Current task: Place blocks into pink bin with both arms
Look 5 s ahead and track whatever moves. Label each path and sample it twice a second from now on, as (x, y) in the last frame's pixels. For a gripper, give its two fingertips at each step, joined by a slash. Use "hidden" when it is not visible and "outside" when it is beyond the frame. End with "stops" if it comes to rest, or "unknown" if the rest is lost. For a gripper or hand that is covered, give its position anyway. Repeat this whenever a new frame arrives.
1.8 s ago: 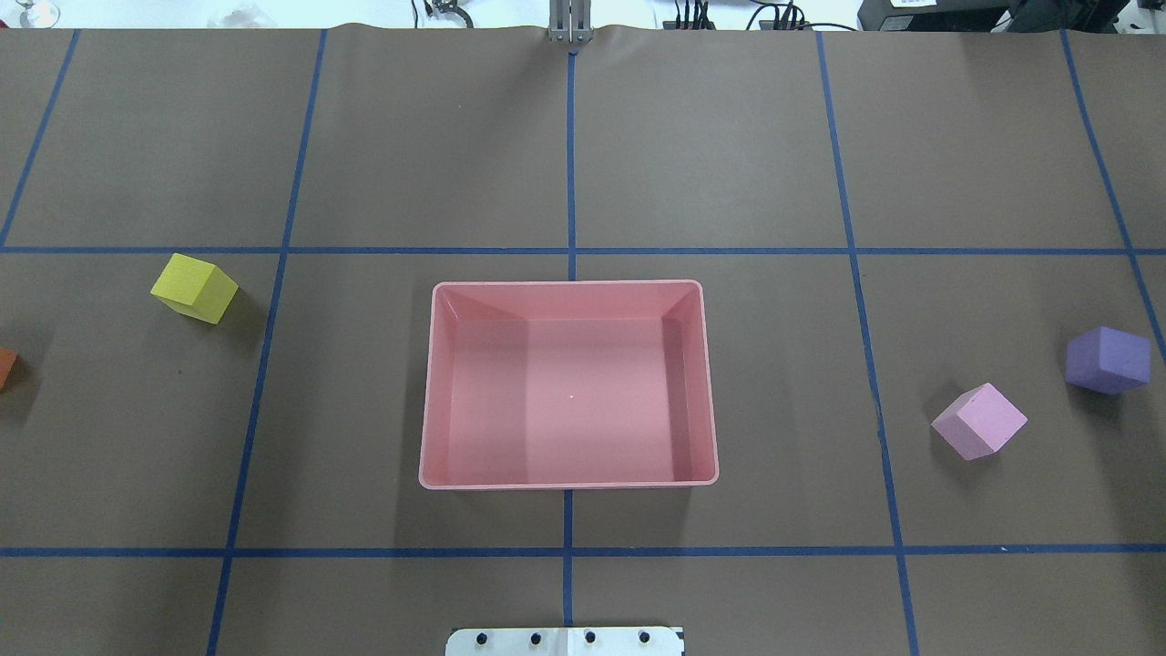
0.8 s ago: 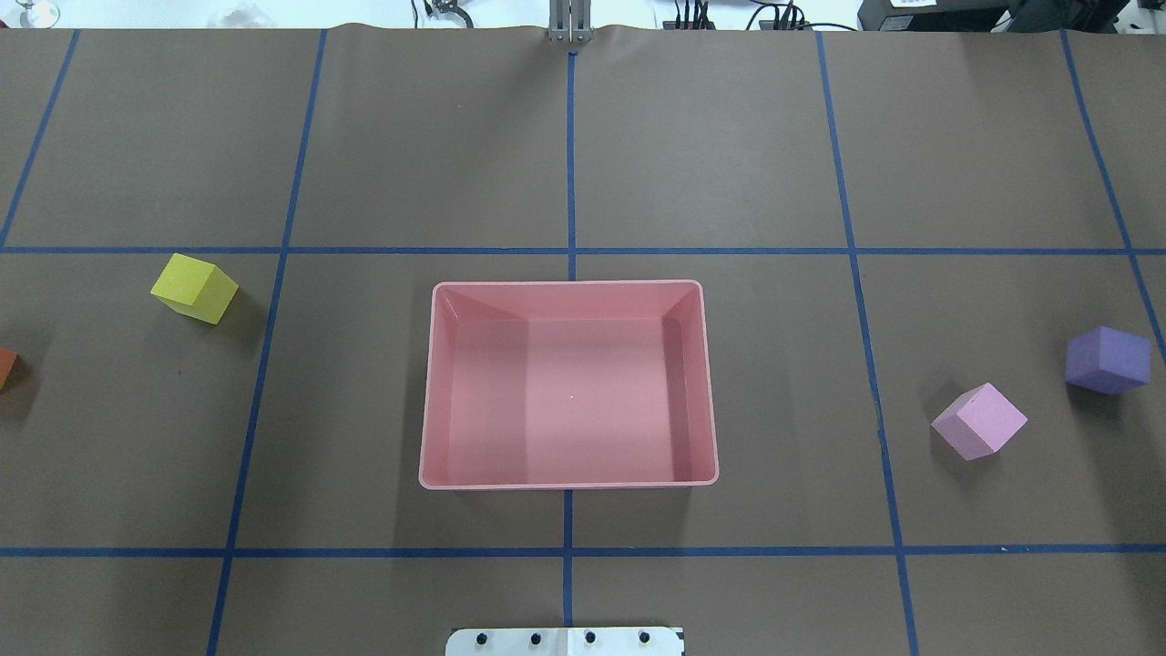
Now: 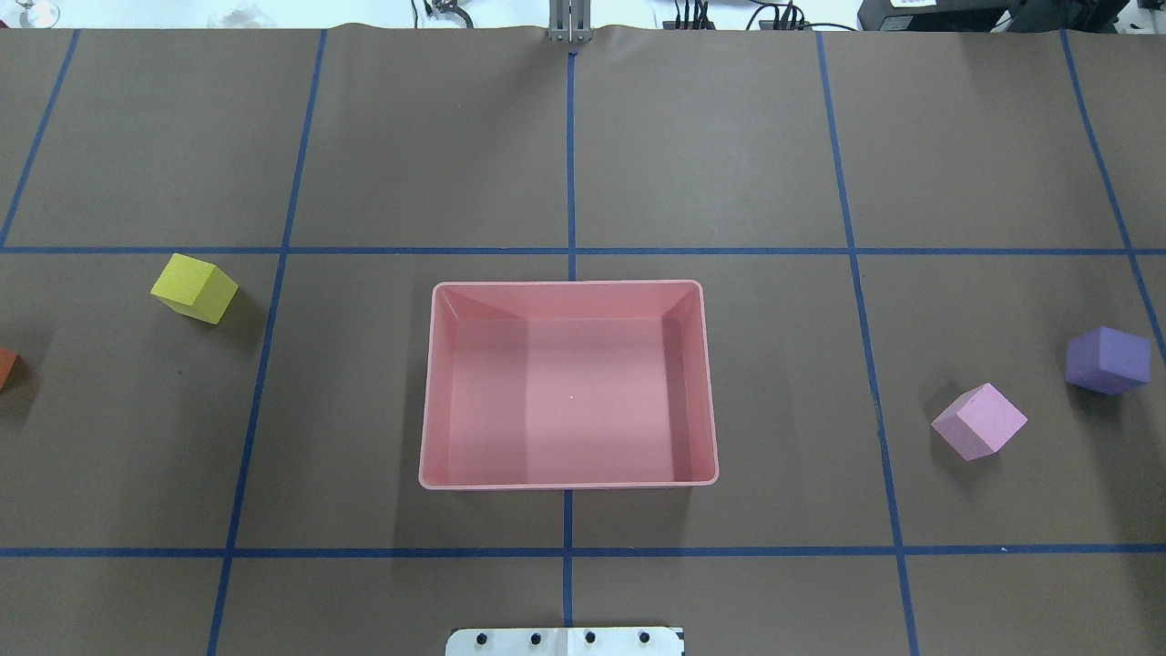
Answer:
yellow block: (195, 288) (195, 288) (195, 288) (195, 288) (201, 289) (222, 278) (305, 260) (438, 292) (547, 378) (574, 428) (576, 432)
robot's left gripper: outside (38, 233)/(94, 257) (138, 264)/(197, 283) (164, 274)/(222, 293) (176, 285)/(231, 305) (213, 278)/(248, 292) (273, 243)/(316, 254) (437, 292)/(487, 298) (508, 349)/(573, 358) (406, 303)/(486, 331) (250, 240)/(321, 280)
robot's right gripper: outside outside outside outside outside outside outside outside outside (1124, 323)/outside (1026, 373)/(1074, 333)

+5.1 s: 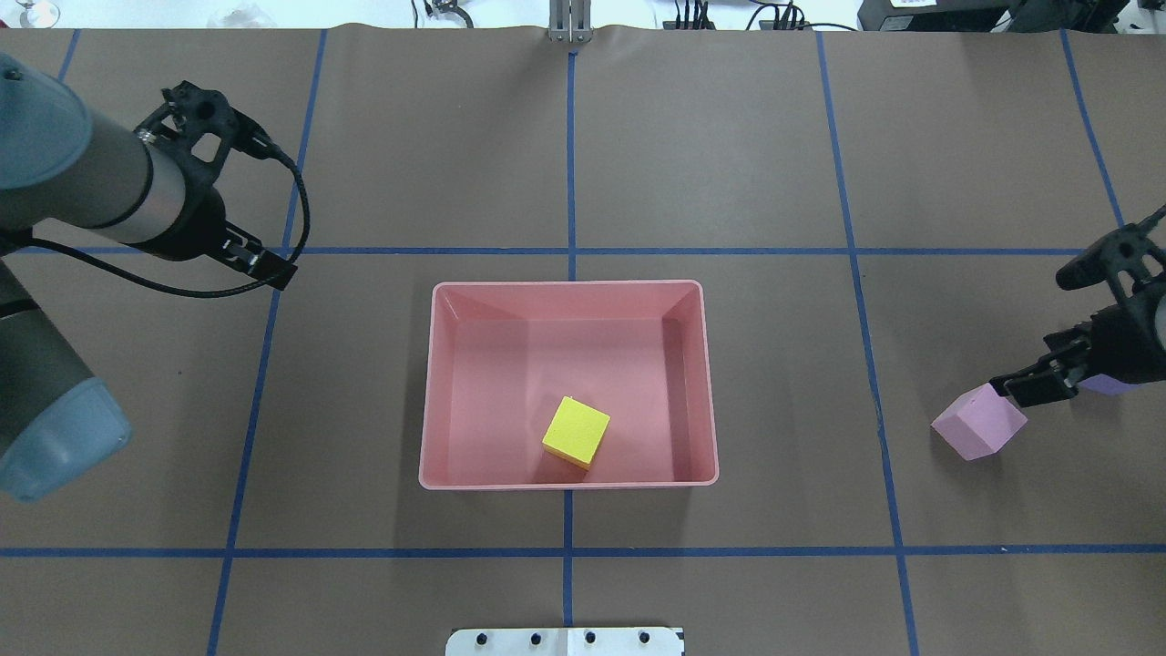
pink block: (978, 421) (978, 421) (978, 421) (977, 423) (954, 418) (882, 370) (771, 324) (705, 325) (644, 332) (590, 339) (590, 339)
robot's left gripper: (218, 233)/(286, 275) (190, 228)/(257, 270) (190, 228)/(256, 270) (191, 229)/(257, 271) (154, 201)/(219, 245) (13, 166)/(71, 216) outside outside outside outside outside
robot's right gripper: (996, 387)/(1046, 347) (958, 415)/(1008, 376) (955, 421)/(1007, 388) (947, 433)/(997, 405) (931, 426)/(968, 407) (851, 371)/(895, 363) (738, 315)/(791, 319) (631, 314)/(686, 324) (577, 329)/(659, 340) (603, 290)/(686, 296) (713, 234)/(796, 231)

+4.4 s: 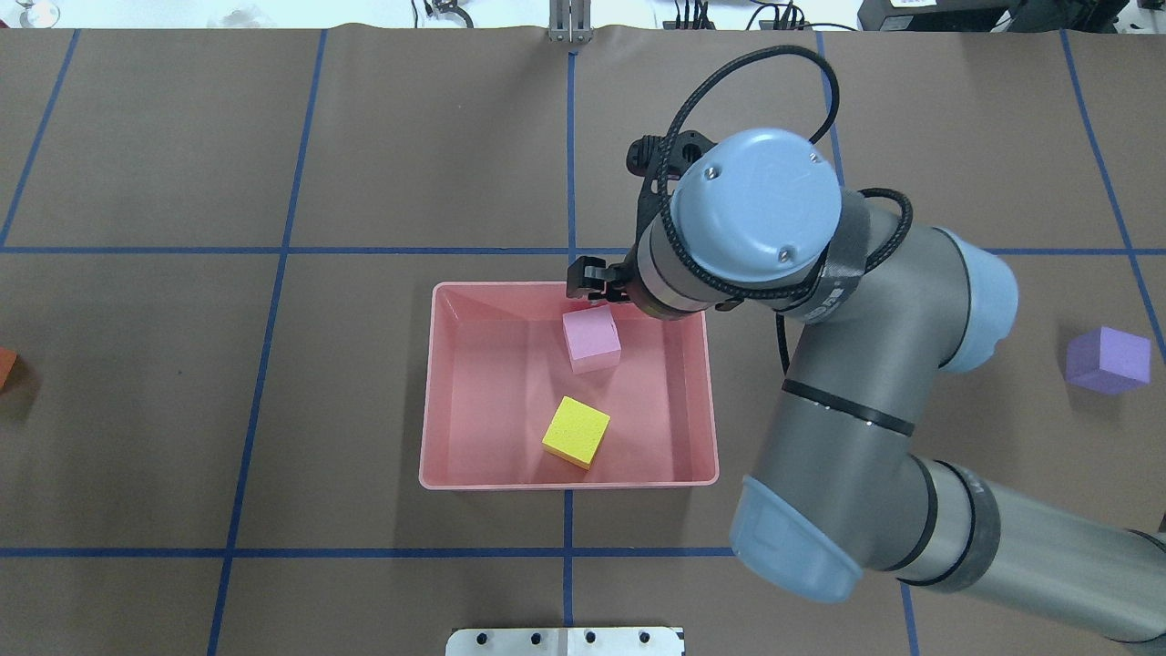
orange block: (4, 366) (4, 366) (4, 366) (4, 366) (4, 366) (5, 365) (18, 343) (79, 274) (255, 265) (460, 323) (535, 364)
robot's left gripper: outside outside outside outside outside outside outside/(23, 346) (58, 264)/(102, 276) (228, 253)/(279, 258) (440, 314)/(496, 316) (468, 323)/(550, 327)
robot's right gripper: (597, 297)/(680, 303) (699, 238)/(783, 236) (806, 205)/(888, 195) (843, 198)/(924, 184) (855, 203)/(935, 188) (873, 202)/(953, 185) (965, 179)/(1041, 156) (1099, 197)/outside outside outside outside

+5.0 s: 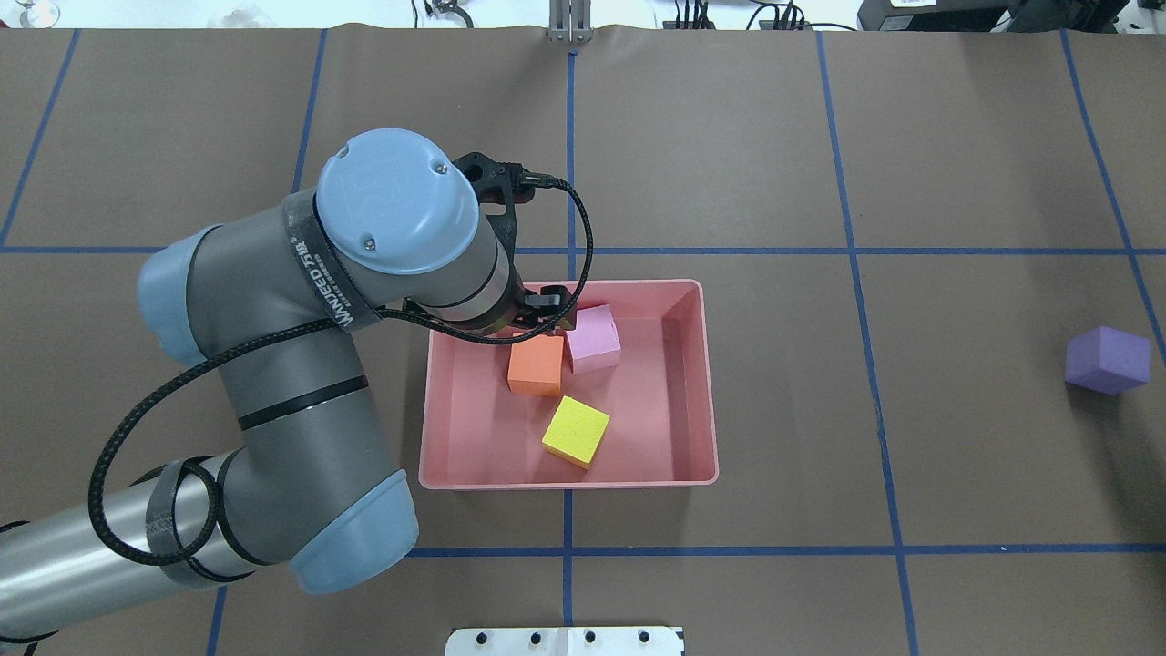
purple block: (1108, 361) (1108, 361) (1108, 361) (1108, 361) (1108, 361) (1089, 351) (1025, 317) (961, 282) (871, 278) (752, 307) (651, 344)
robot's left gripper: (468, 323)/(550, 327) (469, 324)/(552, 328) (470, 325)/(553, 329) (470, 325)/(553, 329) (470, 325)/(553, 329) (457, 318)/(540, 325) (303, 263)/(381, 288) (109, 220)/(180, 258) outside outside outside
robot's right gripper: outside (1148, 312)/outside (1106, 333)/outside (1089, 345)/(1156, 356) (1081, 357)/(1149, 367) (1073, 353)/(1120, 358) (1025, 332)/(1068, 335) (940, 282)/(984, 285) (844, 253)/(892, 260) (712, 272)/(764, 282) (626, 334)/(684, 347)

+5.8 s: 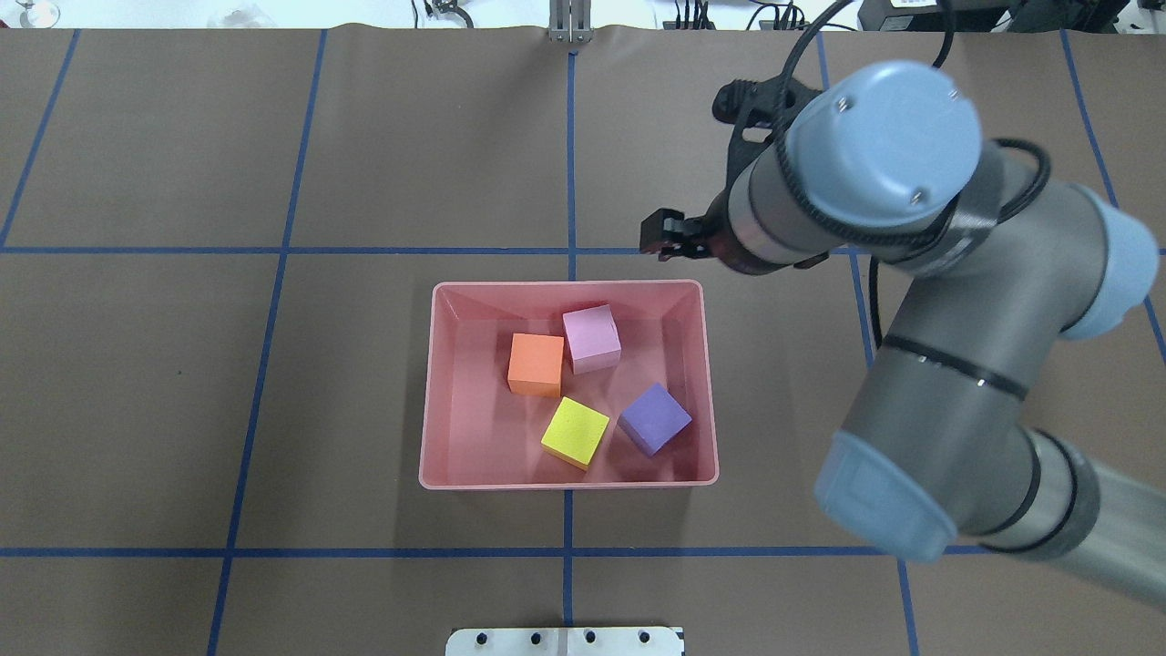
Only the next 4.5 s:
robot's right gripper: (665, 255)/(751, 264) (847, 162)/(930, 151) (1057, 149)/(1131, 123) outside outside outside stops

